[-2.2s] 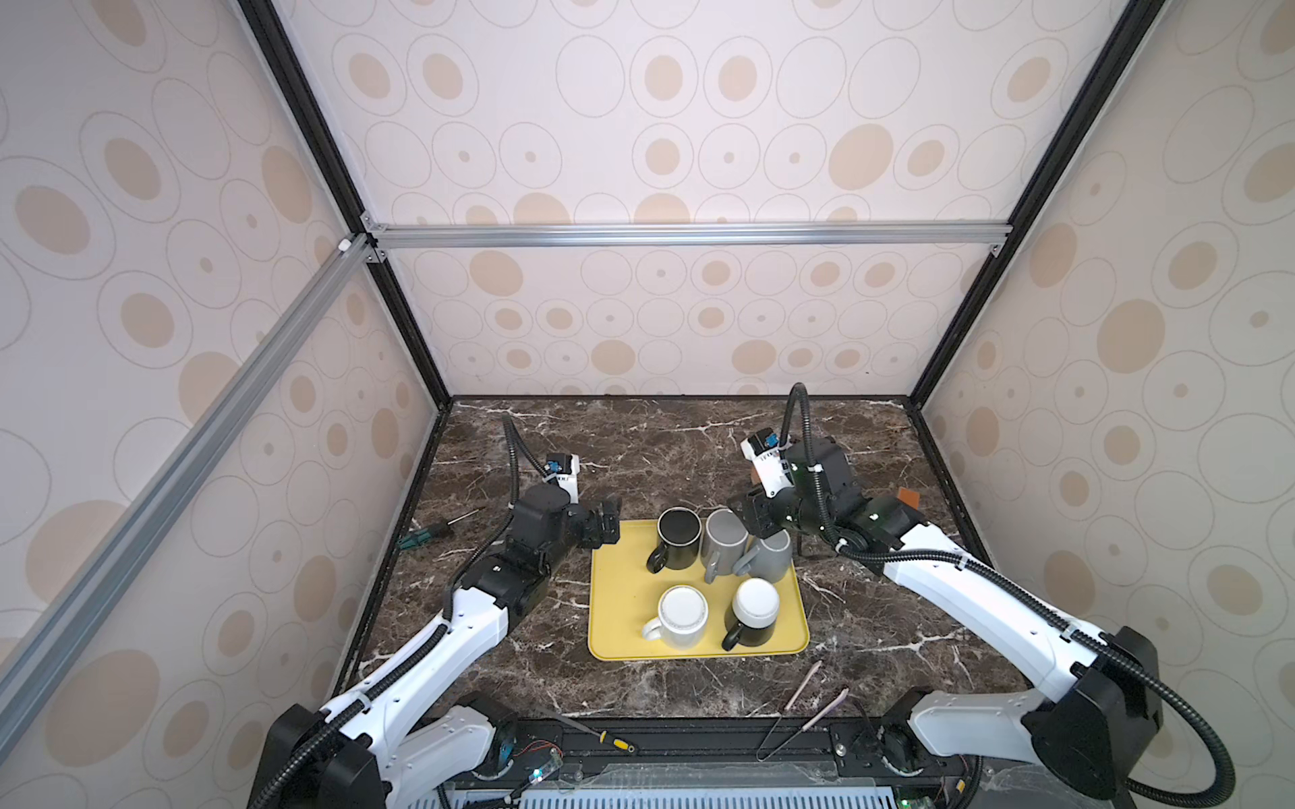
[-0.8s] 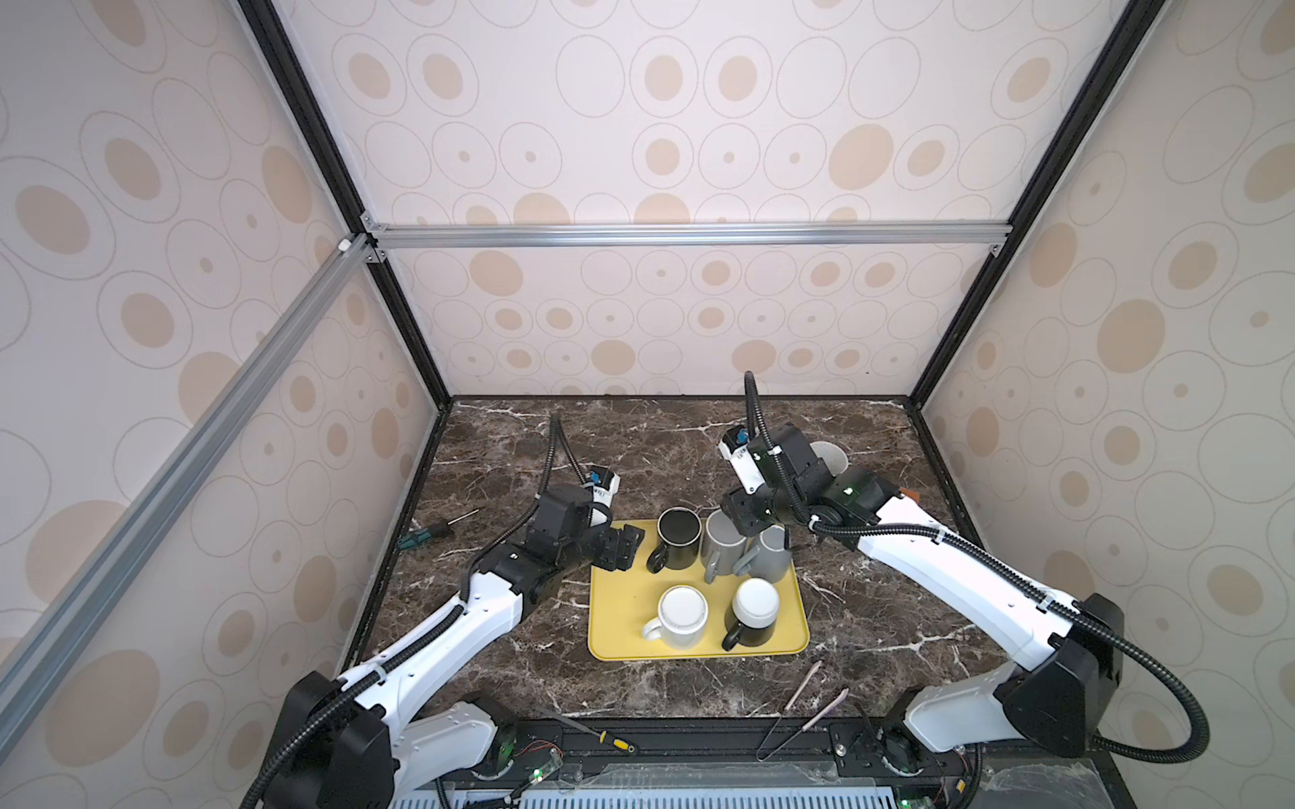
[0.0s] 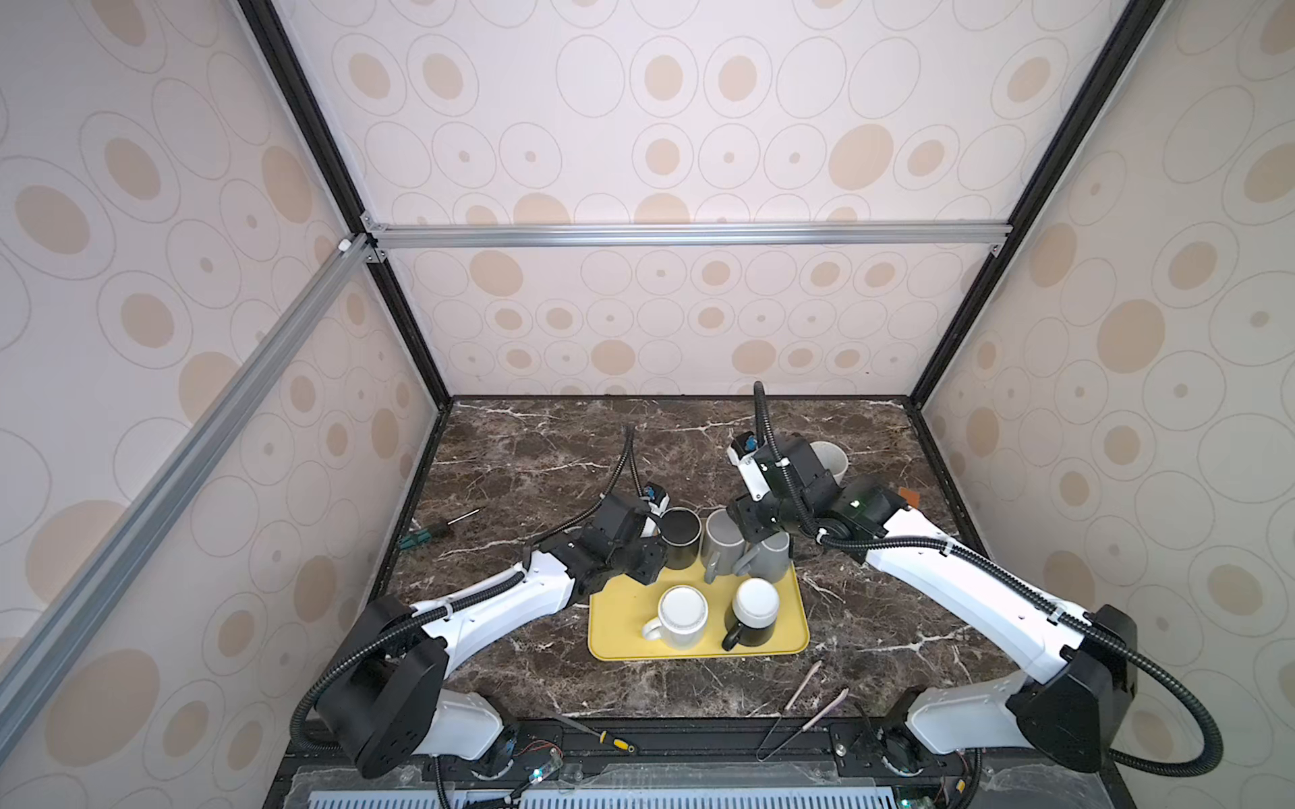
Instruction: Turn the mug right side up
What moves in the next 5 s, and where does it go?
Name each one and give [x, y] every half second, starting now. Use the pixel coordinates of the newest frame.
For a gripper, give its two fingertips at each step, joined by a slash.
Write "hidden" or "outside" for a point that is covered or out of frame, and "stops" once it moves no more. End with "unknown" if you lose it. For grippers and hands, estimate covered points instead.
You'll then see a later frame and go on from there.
black mug: [676, 540] [676, 540] [676, 540] [675, 539] [672, 536] [666, 531] [663, 495] [656, 448] [658, 420] [670, 402] [670, 396]
robot's left gripper: [643, 540]/[669, 554] [650, 552]/[668, 562] [655, 550]/[672, 559] [659, 551]/[670, 557] [659, 549]/[667, 553] [649, 545]/[657, 549] [650, 512]/[659, 516] [646, 467]/[655, 470] [651, 450]/[656, 450] [662, 429]/[663, 429] [660, 427]/[660, 427]
robot's right gripper: [725, 507]/[747, 496] [726, 506]/[749, 495] [730, 509]/[752, 498] [733, 508]/[755, 498] [732, 507]/[754, 497] [730, 506]/[752, 497] [721, 495]/[743, 487] [739, 462]/[755, 458] [725, 453]/[732, 452] [718, 442]/[719, 441] [705, 444]/[706, 443]

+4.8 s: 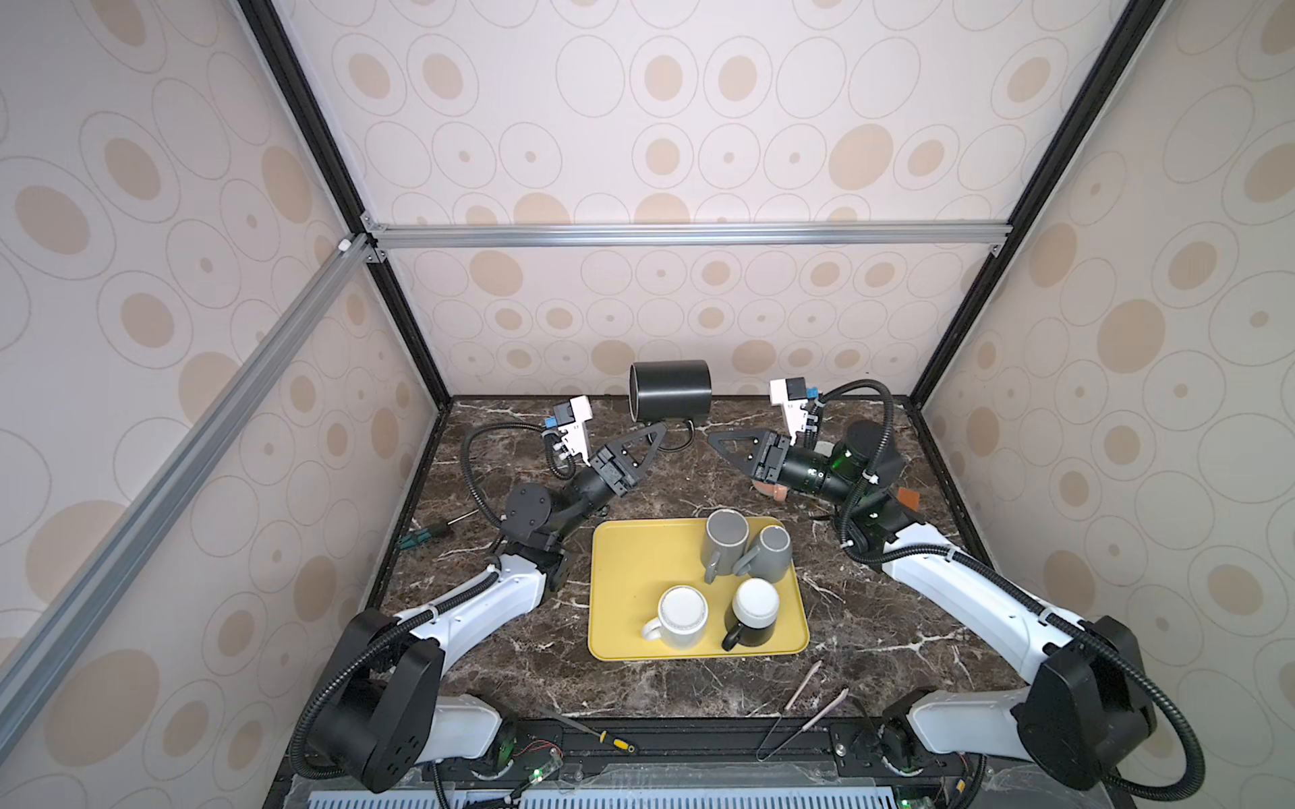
black mug: [670, 394] [670, 398] [670, 398] [670, 398] [669, 400] [673, 402] [698, 400] [720, 437] [726, 455] [731, 461] [732, 465]
robot's left gripper: [662, 426]/[662, 426] [661, 429]/[661, 429] [664, 430]/[663, 430] [666, 431]/[664, 431] [666, 431]/[665, 431] [655, 440]/[661, 432] [595, 464]/[627, 446] [581, 476]/[620, 461] [580, 480]/[620, 466] stops
robot's right gripper: [712, 443]/[713, 443] [698, 442]/[698, 441] [685, 439]/[685, 439] [681, 434]/[681, 434] [677, 434]/[677, 434] [681, 431]/[683, 432] [701, 419]/[706, 420] [722, 451]/[729, 451] [724, 469]/[731, 469] stops

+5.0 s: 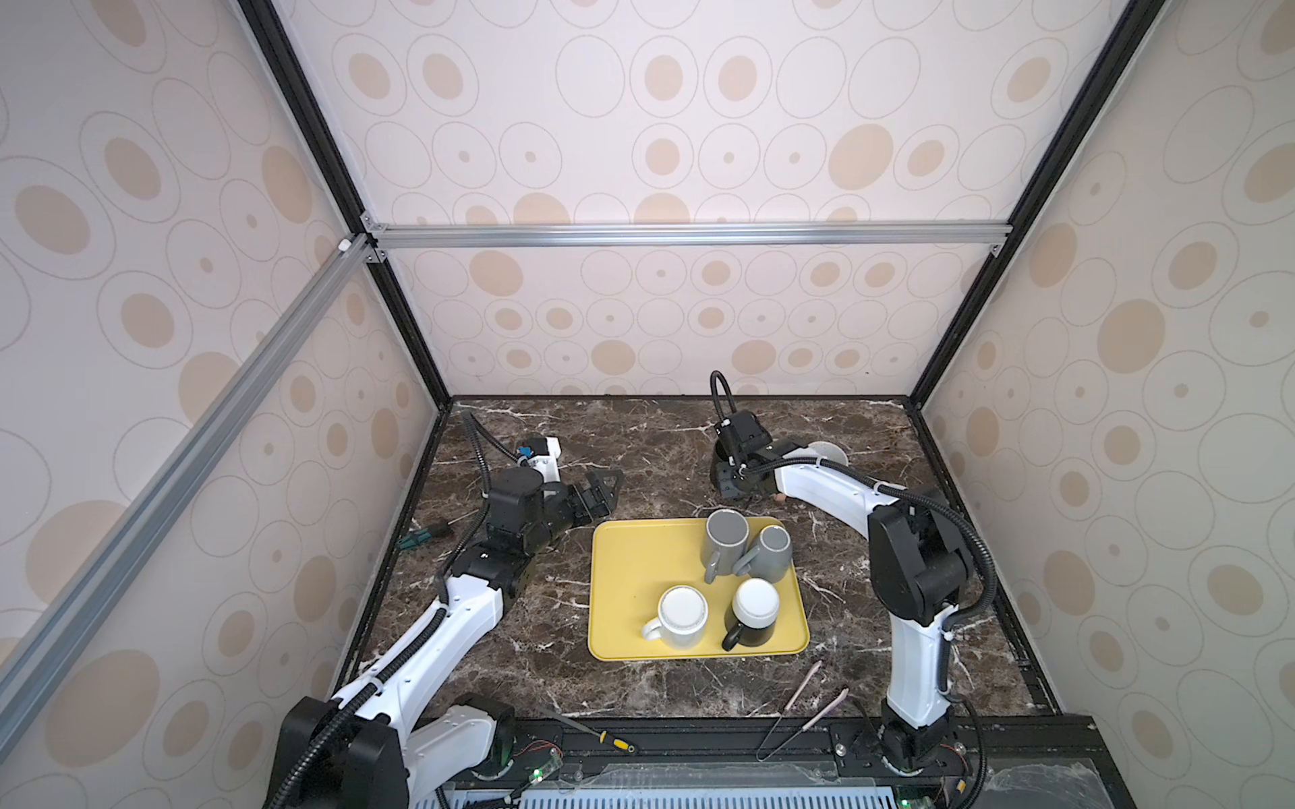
robot's left gripper: [584, 488]/[623, 476] [585, 490]/[624, 478] [590, 493]/[630, 481] [591, 494]/[631, 482] [589, 495]/[631, 485] [592, 501]/[644, 503] [602, 535]/[651, 548] [634, 588]/[673, 609] [646, 620]/[684, 645] [646, 626]/[686, 652] [653, 627]/[686, 648]
robot's right gripper: [731, 476]/[737, 475] [732, 479]/[738, 478] [730, 481]/[738, 480] [726, 479]/[740, 478] [728, 457]/[747, 455] [719, 452]/[737, 448] [721, 466]/[739, 460] [728, 479]/[747, 472] stops

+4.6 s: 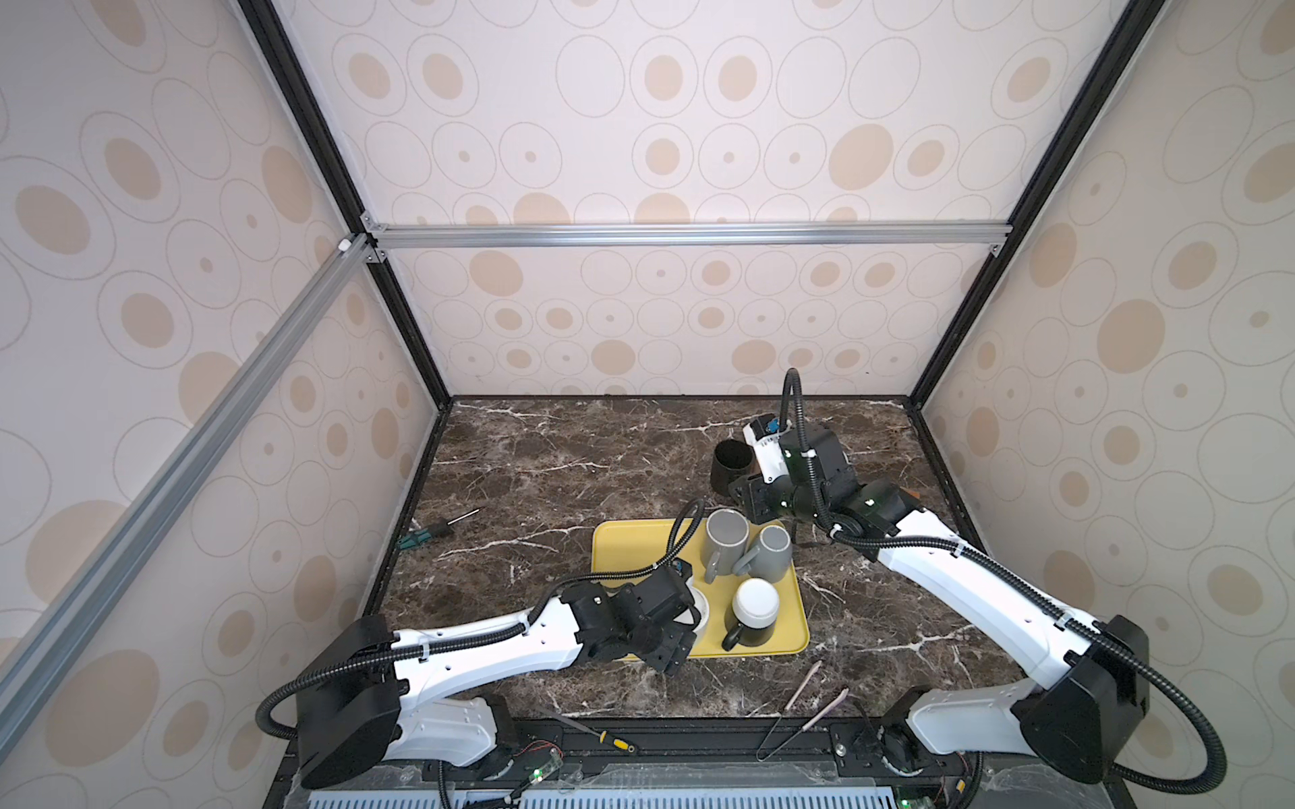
white mug with red interior: [680, 617] [682, 616] [684, 615] [686, 613] [686, 613] [688, 611] [688, 611] [688, 609] [682, 584] [677, 559] [677, 500]
robot's left gripper: [649, 625]/[688, 651] [652, 628]/[684, 649] [652, 627]/[676, 644] [650, 624]/[668, 636] [653, 624]/[666, 633] [656, 624]/[671, 634] [658, 624]/[671, 633] [658, 624]/[671, 634] [662, 626]/[669, 632] [653, 623]/[660, 629] [656, 527]/[665, 530]

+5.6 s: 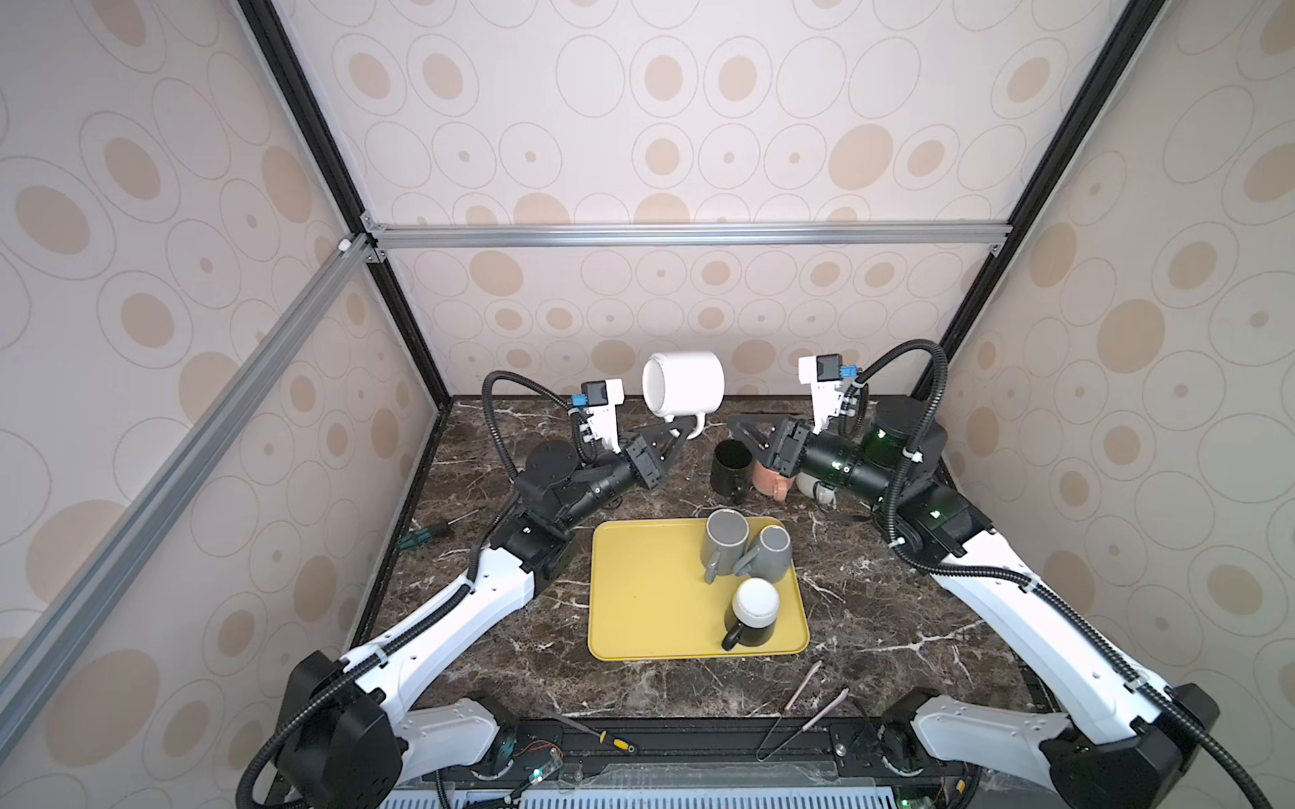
white mug with red interior: [684, 386] [692, 380] [690, 378] [690, 376] [690, 380] [690, 389] [693, 403] [697, 427] [694, 439] [692, 449] [692, 463]
robot's left gripper: [684, 424]/[689, 424] [694, 419]/[696, 419] [697, 417]/[698, 417] [698, 416]/[699, 416] [699, 416]/[700, 417] [663, 432]/[690, 431] [579, 452]/[628, 445] [585, 462]/[634, 457] [590, 467]/[637, 463] stops
robot's right gripper: [734, 422]/[743, 418] [721, 412]/[725, 411] [713, 414]/[715, 413] [708, 411]/[708, 412] [704, 413]/[704, 413] [698, 412]/[699, 413] [703, 418]/[706, 419] [706, 442]/[710, 442] [698, 453]/[703, 453] [697, 461]/[702, 461] [695, 475]/[700, 474]

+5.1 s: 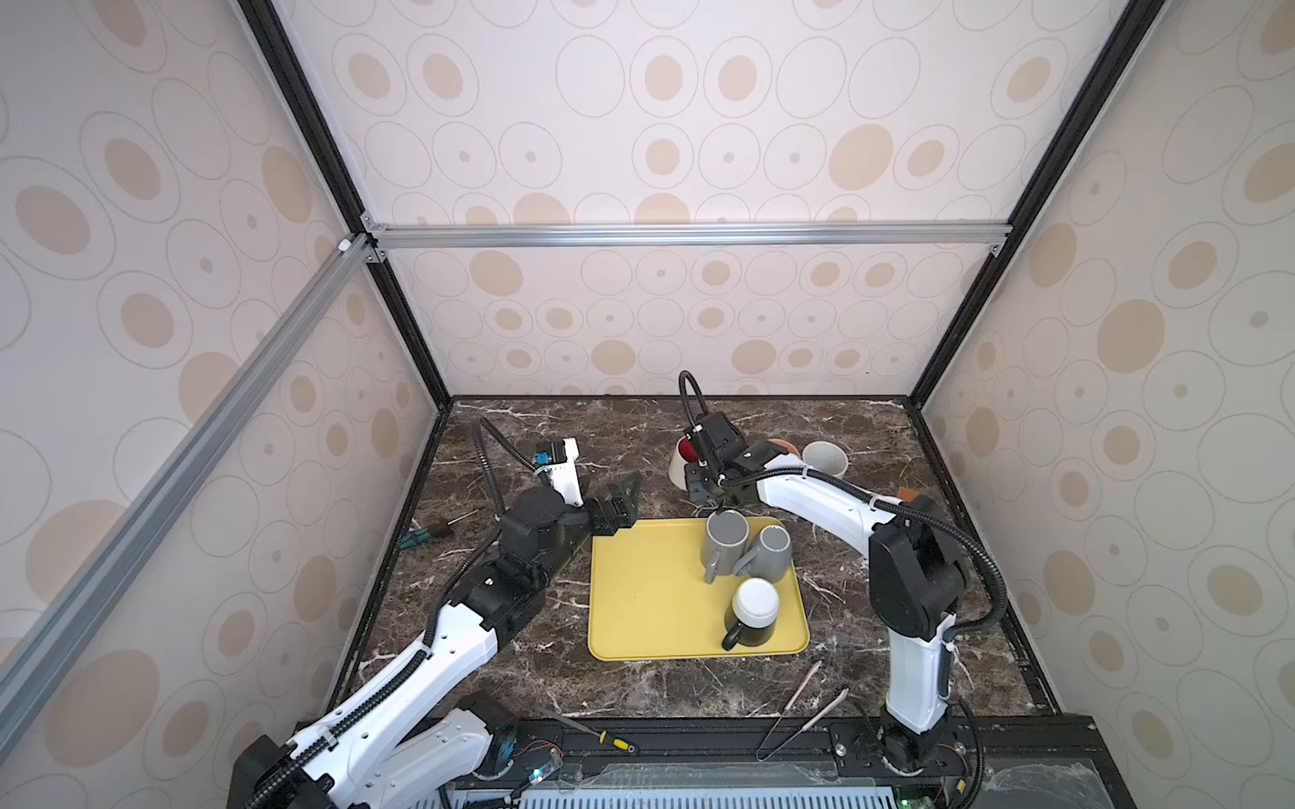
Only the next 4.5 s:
robot's left gripper: [589, 478]/[637, 474] [588, 483]/[636, 480] [584, 485]/[633, 481] [579, 488]/[627, 484] [578, 497]/[627, 493] [575, 501]/[626, 496] [569, 506]/[622, 503] [593, 511]/[642, 517] [639, 530]/[681, 548] [679, 536]/[714, 558]
robot's right gripper: [695, 475]/[700, 474] [693, 478]/[698, 477] [693, 477]/[698, 476] [690, 484]/[695, 483] [682, 491]/[693, 489] [678, 481]/[698, 479] [707, 455]/[728, 451] [695, 473]/[714, 468] [709, 481]/[727, 475] [724, 476]/[742, 472]

